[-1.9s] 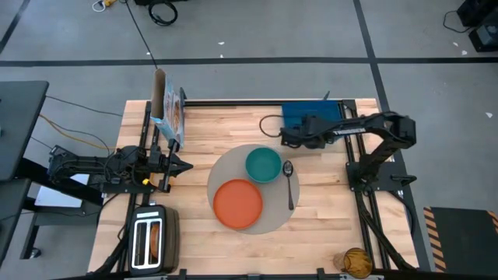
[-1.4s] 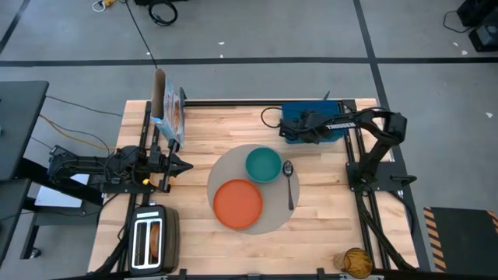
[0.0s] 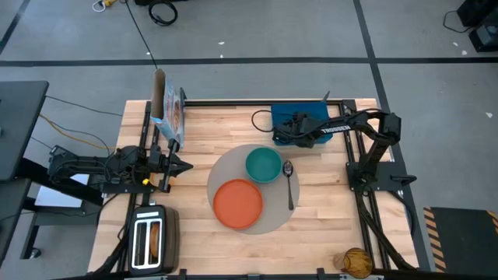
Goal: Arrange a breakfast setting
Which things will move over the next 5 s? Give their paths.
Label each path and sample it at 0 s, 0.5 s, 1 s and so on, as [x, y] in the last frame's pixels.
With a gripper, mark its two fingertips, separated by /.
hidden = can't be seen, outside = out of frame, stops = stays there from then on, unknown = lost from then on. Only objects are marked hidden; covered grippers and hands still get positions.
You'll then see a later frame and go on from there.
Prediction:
robot's right gripper: [293, 121]/[311, 123] [293, 121]/[311, 123] [289, 121]/[307, 124] [288, 122]/[306, 123] [277, 123]/[295, 120] [293, 127]/[310, 125] [305, 130]/[322, 129] [283, 123]/[300, 123] [281, 126]/[298, 126] [282, 126]/[297, 126] [269, 111]/[285, 108]

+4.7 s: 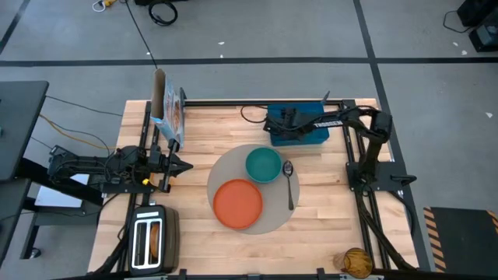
red apple: hidden hidden [228, 155] [223, 167] [222, 169] [222, 169] [222, 170] [222, 171] [222, 172] [221, 173] [221, 168]
robot's left gripper: [193, 166]/[193, 167] [193, 166]/[193, 167] [190, 164]/[190, 164] [191, 164]/[191, 164] [205, 166]/[204, 168] [220, 163]/[218, 171] [220, 164]/[219, 172] [219, 165]/[217, 173] [218, 166]/[215, 174] [217, 168]/[217, 169] [220, 164]/[220, 164]
robot's right gripper: [282, 120]/[297, 120] [246, 120]/[261, 111] [214, 168]/[219, 150] [215, 177]/[216, 158] [214, 176]/[215, 157] [214, 177]/[215, 158] [214, 179]/[215, 159] [213, 180]/[215, 160] [213, 181]/[214, 160] [213, 180]/[214, 159] [219, 181]/[220, 157]

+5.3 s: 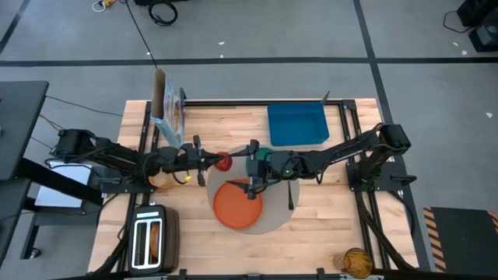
red apple: [223, 161] [226, 158] [229, 156] [232, 154] [230, 154] [229, 155] [228, 157] [228, 158] [230, 153] [233, 145] [247, 140]
robot's left gripper: [224, 157]/[224, 158] [228, 155]/[228, 156] [234, 152]/[235, 153] [233, 149]/[234, 150] [232, 148]/[234, 152] [232, 149]/[233, 151] [232, 151]/[232, 151] [229, 152]/[230, 153] [231, 152]/[231, 154] [230, 149]/[232, 154] [231, 142]/[233, 147]
robot's right gripper: [226, 180]/[228, 155] [226, 179]/[228, 154] [226, 179]/[229, 155] [226, 180]/[229, 155] [226, 180]/[229, 155] [229, 181]/[233, 157] [230, 183]/[233, 159] [231, 184]/[234, 160] [243, 189]/[245, 166] [274, 191]/[276, 170] [276, 181]/[280, 161]

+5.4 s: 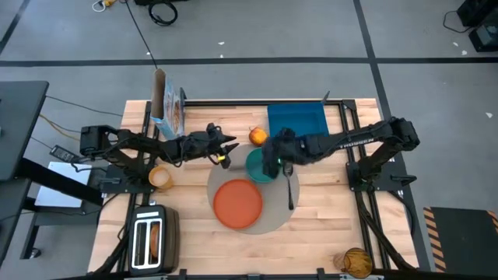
red apple: [258, 136] [258, 136] [258, 137] [259, 137] [261, 138] [260, 137] [252, 132] [243, 136] [232, 150] [230, 156] hidden
robot's left gripper: [237, 139]/[239, 144] [225, 148]/[227, 153] [226, 159]/[227, 164] [226, 159]/[227, 164] [225, 159]/[226, 165] [225, 159]/[226, 165] [225, 159]/[226, 165] [224, 158]/[225, 163] [217, 172]/[217, 179] [214, 179]/[213, 186] [210, 179]/[209, 186]
robot's right gripper: [262, 160]/[271, 141] [244, 135]/[255, 121] [248, 127]/[256, 119] [247, 133]/[253, 128] [247, 133]/[251, 129] [251, 133]/[253, 131] [251, 131]/[252, 131] [226, 122]/[226, 122] [218, 147]/[218, 147] stops

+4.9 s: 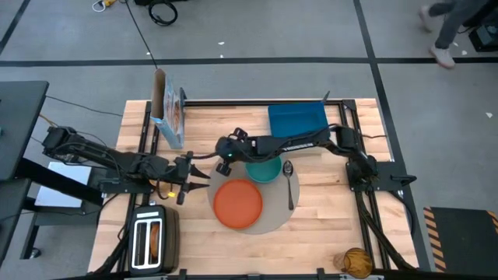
robot's right gripper: [220, 151]/[221, 150] [217, 152]/[218, 152] [218, 151]/[218, 151] [219, 153]/[219, 152] [217, 152]/[218, 152] [217, 155]/[218, 152] [217, 153]/[220, 147] [277, 157]/[279, 150] [283, 154]/[286, 148] [279, 161]/[281, 155] [278, 150]/[280, 144]

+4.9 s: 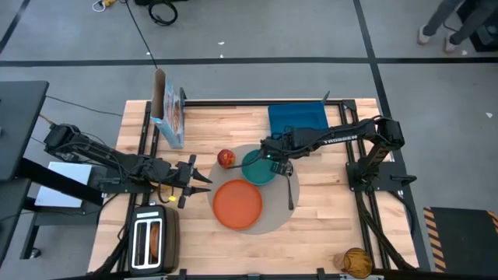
teal bowl: [259, 167] [259, 168] [260, 168] [260, 168] [266, 175] stops
robot's left gripper: [213, 183]/[211, 190] [212, 185]/[211, 192] [212, 185]/[211, 192] [213, 185]/[211, 192] [212, 185]/[211, 192] [212, 185]/[211, 192] [212, 185]/[211, 192] [212, 185]/[210, 192] [194, 180]/[194, 186] [167, 180]/[169, 186] [167, 178]/[171, 183]
robot's right gripper: [278, 152]/[280, 146] [259, 143]/[261, 136] [256, 146]/[256, 140] [257, 144]/[257, 137] [254, 155]/[255, 149] [283, 153]/[283, 147] [273, 160]/[274, 154] [272, 155]/[273, 149] [255, 164]/[256, 157] stops

